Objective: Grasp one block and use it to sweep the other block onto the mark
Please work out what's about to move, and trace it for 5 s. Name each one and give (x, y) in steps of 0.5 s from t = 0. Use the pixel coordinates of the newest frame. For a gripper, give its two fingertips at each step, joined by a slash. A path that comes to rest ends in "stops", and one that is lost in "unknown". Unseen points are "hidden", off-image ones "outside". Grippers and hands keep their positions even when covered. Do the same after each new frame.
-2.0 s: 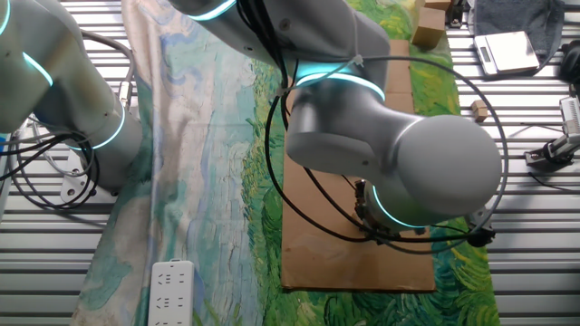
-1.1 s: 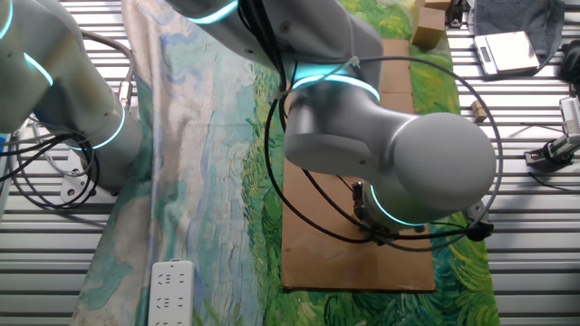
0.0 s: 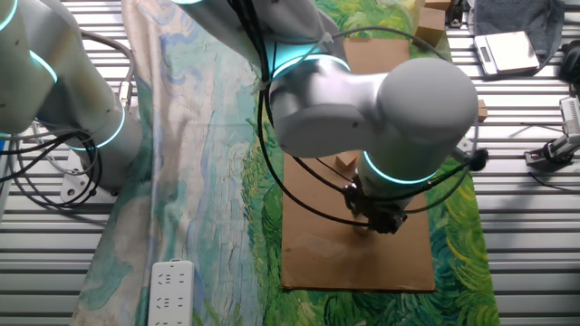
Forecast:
small wooden block: (364, 221) (364, 221) (364, 221) (364, 221) (364, 221) (364, 221) (364, 221) (364, 221) (364, 221) (361, 219) (352, 210)
gripper: (359, 217)/(370, 225) (358, 218)/(371, 223) (360, 215)/(373, 218) (360, 215)/(373, 218) (360, 215)/(373, 218) (360, 217)/(373, 219) (359, 217)/(373, 218) (359, 217)/(372, 217) (360, 216)/(373, 217) (353, 214)/(366, 214) (344, 205)/(357, 205)

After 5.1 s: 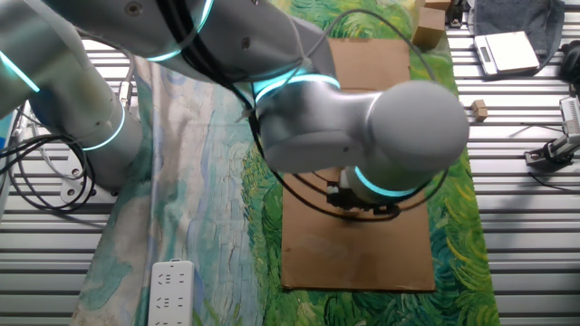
small wooden block: (350, 207) (347, 191) (348, 178) (350, 166) (353, 156) (354, 152) stops
gripper: (344, 205)/(357, 205) (343, 186)/(356, 188) (343, 174)/(356, 176) (346, 161)/(358, 163) (349, 148)/(362, 150) stops

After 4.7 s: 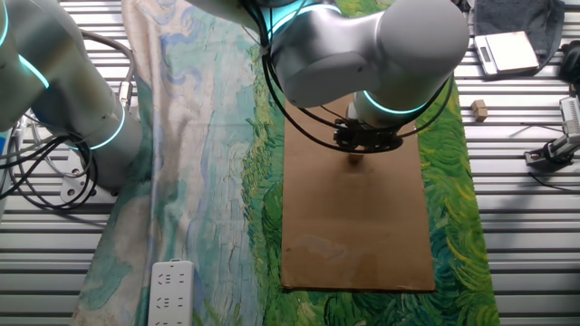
small wooden block: (354, 154) (354, 149) (354, 145) (353, 139) (359, 138) (366, 136) (371, 138) (367, 156) (366, 167) stops
gripper: (350, 147)/(362, 149) (350, 146)/(362, 147) (349, 139)/(361, 141) (347, 132)/(359, 134) (348, 126)/(360, 127) (358, 130)/(370, 131) (366, 131)/(379, 132) (365, 151)/(378, 151) (359, 162)/(371, 163) (359, 166)/(373, 166) (351, 162)/(382, 162)

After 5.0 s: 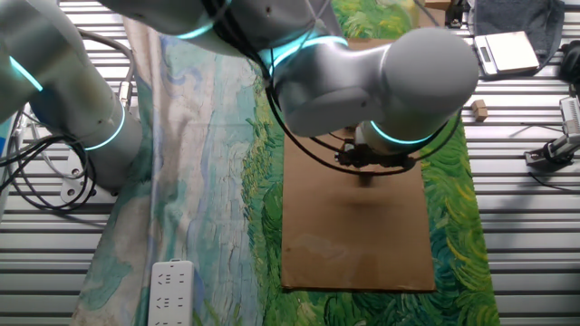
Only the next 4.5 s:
gripper: (351, 162)/(382, 162) (349, 151)/(388, 152) (357, 148)/(380, 152) (367, 151)/(368, 151) (368, 152)/(368, 152) (377, 157)/(377, 157) (418, 190)/(418, 190) (437, 207)/(437, 207) (449, 211)/(449, 211) (447, 212)/(447, 212)

